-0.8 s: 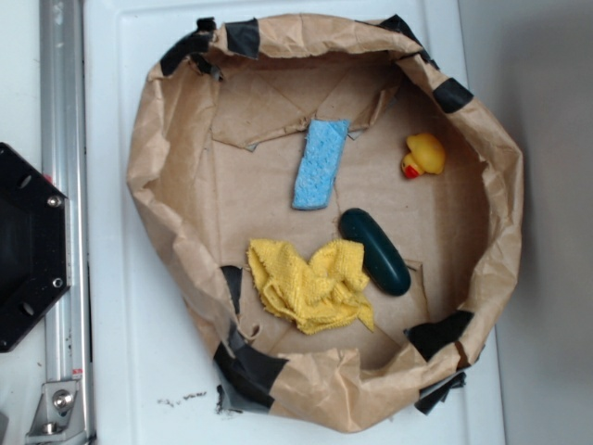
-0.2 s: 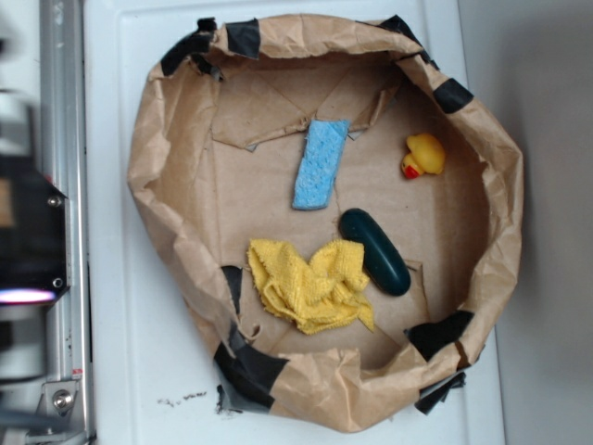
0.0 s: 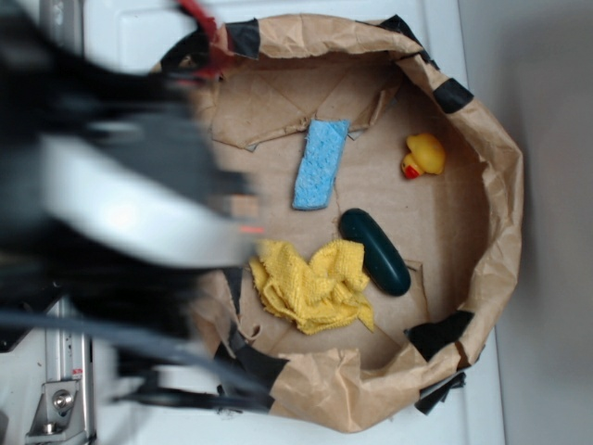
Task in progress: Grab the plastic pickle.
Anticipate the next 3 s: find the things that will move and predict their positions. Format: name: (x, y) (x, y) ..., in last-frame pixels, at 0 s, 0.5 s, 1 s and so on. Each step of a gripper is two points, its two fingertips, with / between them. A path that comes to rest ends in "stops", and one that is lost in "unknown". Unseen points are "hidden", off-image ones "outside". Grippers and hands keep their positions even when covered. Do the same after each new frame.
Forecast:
dark green plastic pickle: (375, 251) hidden hidden hidden hidden (385, 216) (371, 215)
yellow cloth: (309, 284) (309, 284) (310, 284) (313, 286) (302, 270) (286, 255) (267, 263)
yellow rubber duck: (423, 156) hidden hidden (423, 156) hidden hidden (410, 131)
black robot gripper: (176, 130)/(167, 278) (312, 169)/(279, 267) (393, 203)/(349, 263) (391, 230)/(354, 268) (383, 213)/(349, 248) (372, 189)/(340, 227) (354, 187)/(322, 228)

